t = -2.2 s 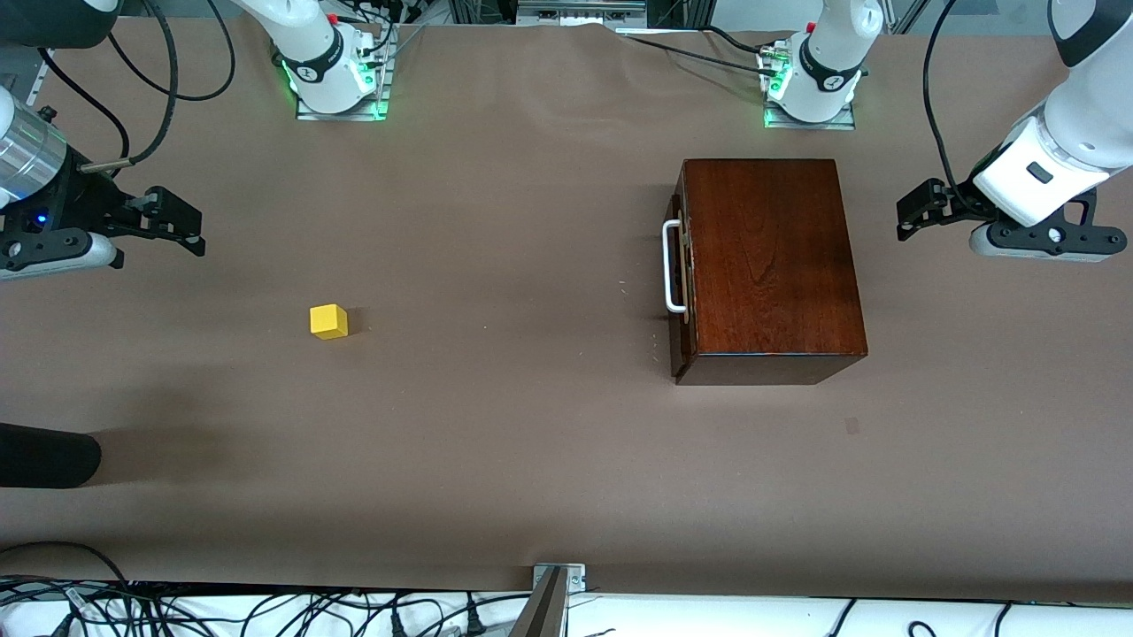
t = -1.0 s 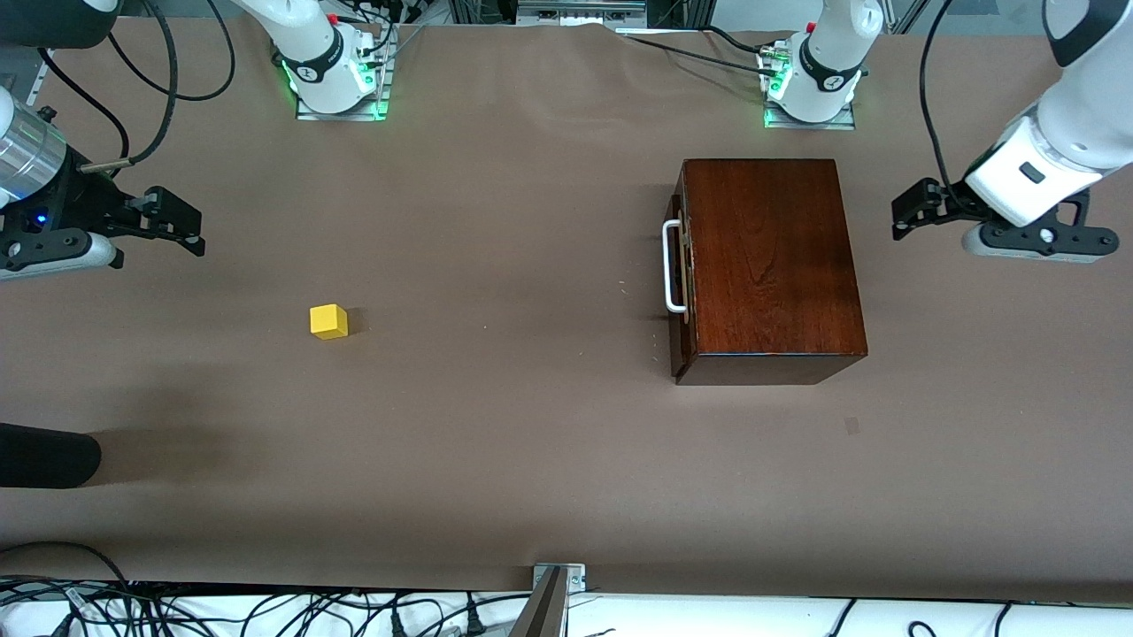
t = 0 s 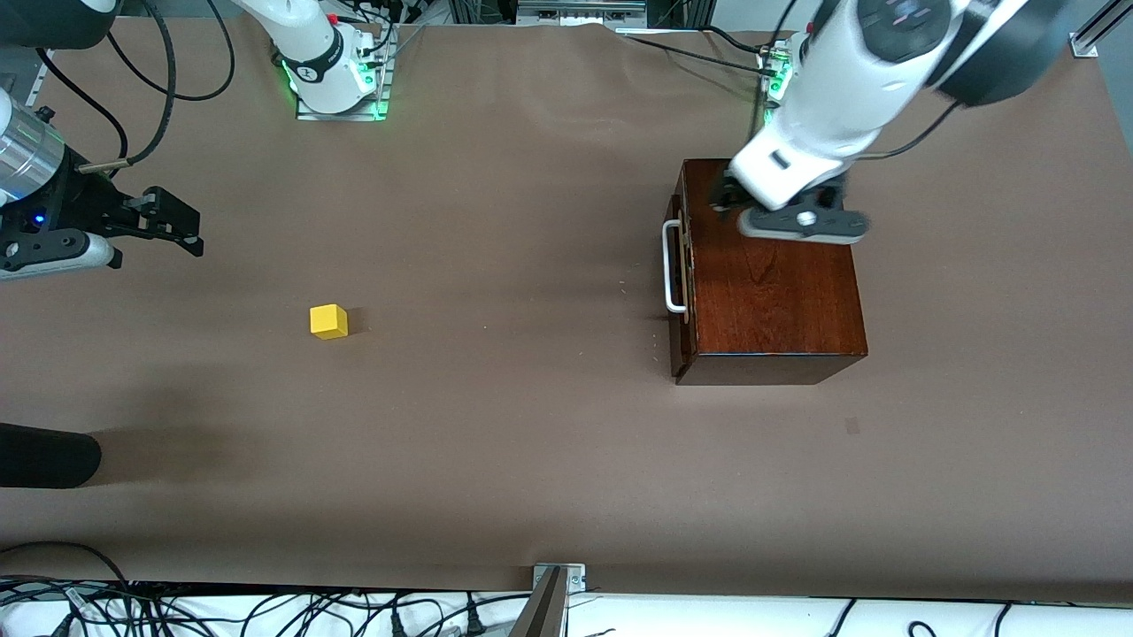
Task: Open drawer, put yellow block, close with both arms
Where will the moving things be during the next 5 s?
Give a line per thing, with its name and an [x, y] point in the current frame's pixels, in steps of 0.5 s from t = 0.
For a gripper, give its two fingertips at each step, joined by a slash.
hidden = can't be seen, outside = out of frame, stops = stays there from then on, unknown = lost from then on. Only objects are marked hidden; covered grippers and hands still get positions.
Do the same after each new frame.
wooden drawer with white handle: [754, 269] [754, 269] [754, 269] [754, 269] [749, 269] [740, 269] [719, 269] [690, 270] [669, 271] stops
robot's left gripper: [721, 212]/[786, 217] [632, 224]/[688, 231] [626, 225]/[678, 229] [620, 237]/[670, 238] [620, 245]/[669, 248] [608, 246]/[656, 248] [574, 248]/[622, 250] [545, 250]/[593, 252] [546, 257]/[597, 257] [657, 236]/[720, 230] [800, 239]/[872, 242]
robot's right gripper: [122, 261]/[197, 250] [122, 261]/[197, 250] [122, 261]/[197, 250] [122, 261]/[197, 250] [122, 261]/[197, 250] [122, 261]/[197, 250] [123, 261]/[197, 251] [123, 261]/[198, 251] [123, 262]/[198, 251] [113, 261]/[188, 252] [141, 280]/[212, 271]

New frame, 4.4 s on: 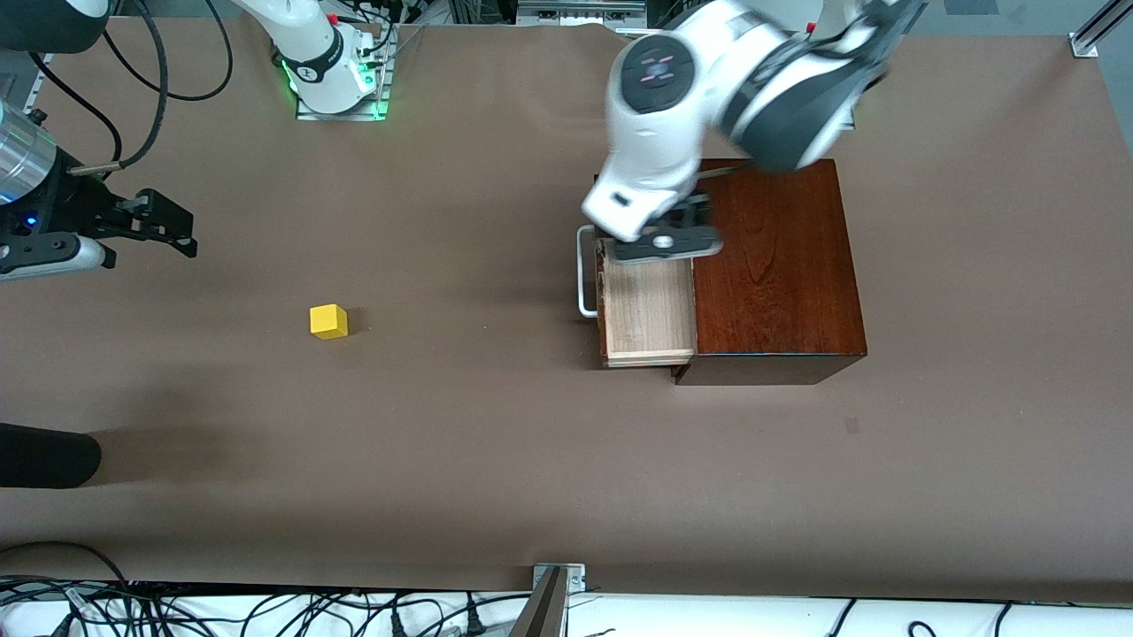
yellow block: [329, 322] [329, 322] [329, 322] [329, 322] [329, 322] [329, 322] [329, 323] [328, 328] [370, 316] [496, 259] [599, 210]
robot's left gripper: [621, 237]/[681, 230] [777, 241]/[848, 243] [913, 239]/[987, 242] [931, 218]/[1003, 217] [923, 216]/[996, 216] [919, 215]/[992, 215] stops
robot's right gripper: [116, 261]/[191, 251] [126, 269]/[198, 260] [188, 308]/[251, 300] [268, 347]/[320, 339] [292, 342]/[339, 336] [301, 333]/[346, 328] [309, 328]/[345, 324] [312, 335]/[339, 330] [348, 339]/[378, 324] [479, 295]/[499, 268] [592, 229]/[600, 200]

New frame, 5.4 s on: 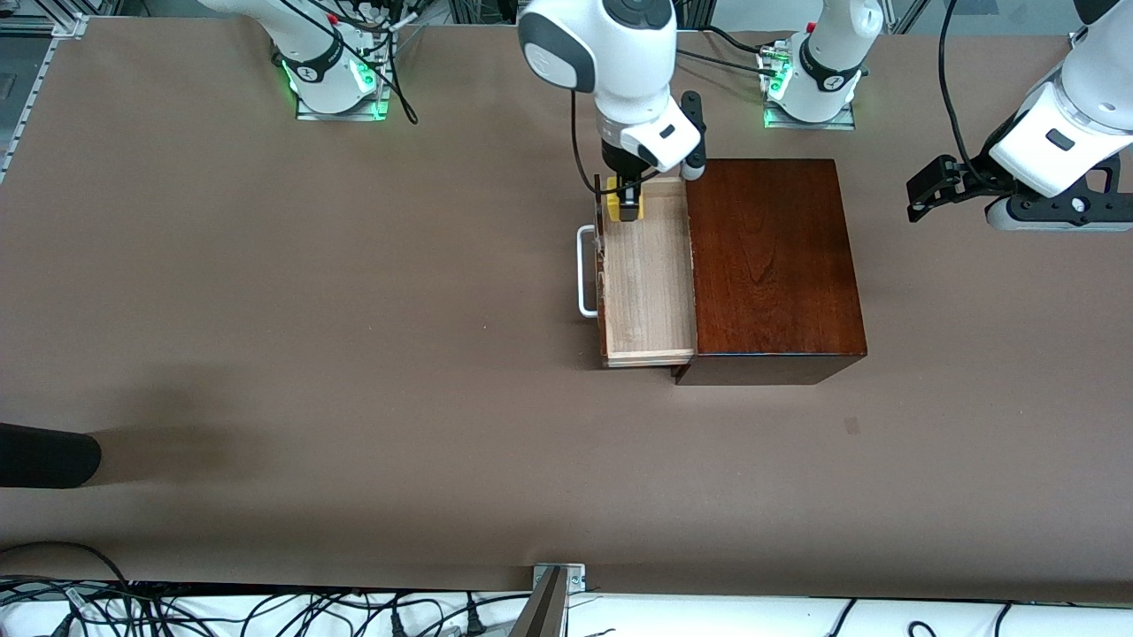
yellow block: [625, 205] [632, 208] [628, 218] [626, 225] [624, 231] stops
robot's left gripper: [914, 212]/[987, 214] [914, 212]/[987, 213] [914, 211]/[987, 213] [914, 211]/[987, 213] [914, 211]/[987, 213] [913, 208]/[986, 210] [876, 186]/[945, 193] [749, 157]/[811, 181] [612, 171]/[655, 213] [566, 202]/[582, 251] [574, 237]/[569, 284]
robot's right gripper: [627, 218]/[627, 191] [637, 223]/[633, 197] [634, 235]/[629, 209] [626, 250]/[622, 224] [625, 259]/[621, 224] [646, 248]/[642, 201] [537, 255]/[552, 198] [305, 295]/[358, 235] [126, 249]/[201, 209] [86, 226]/[162, 203] [95, 217]/[171, 202]

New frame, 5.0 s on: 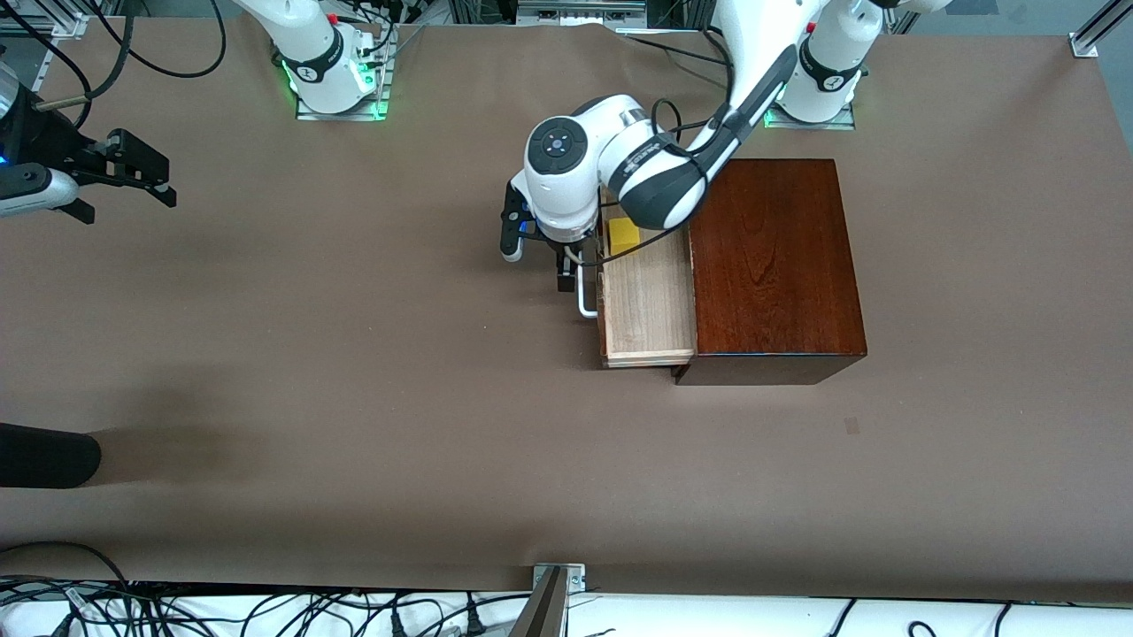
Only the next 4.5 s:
yellow block: [623, 235] [626, 235] [659, 235] hidden hidden hidden hidden hidden hidden hidden
wooden drawer with white handle: [669, 271] [673, 271] [704, 269] [746, 269] [750, 269] stops
robot's left gripper: [573, 237]/[569, 283] [585, 237]/[578, 283] [618, 232]/[613, 280] [655, 227]/[655, 276] [676, 230]/[677, 280] [683, 231]/[686, 281] [662, 217]/[674, 265] [656, 189]/[696, 229] [801, 242]/[871, 267] [908, 252]/[981, 253]
robot's right gripper: [95, 217]/[171, 202] [84, 216]/[160, 202] [81, 193]/[154, 182] [78, 195]/[151, 184] [75, 197]/[148, 187] [79, 197]/[154, 187] [79, 197]/[154, 187] [81, 198]/[157, 187] [95, 200]/[171, 187] [98, 201]/[174, 187]

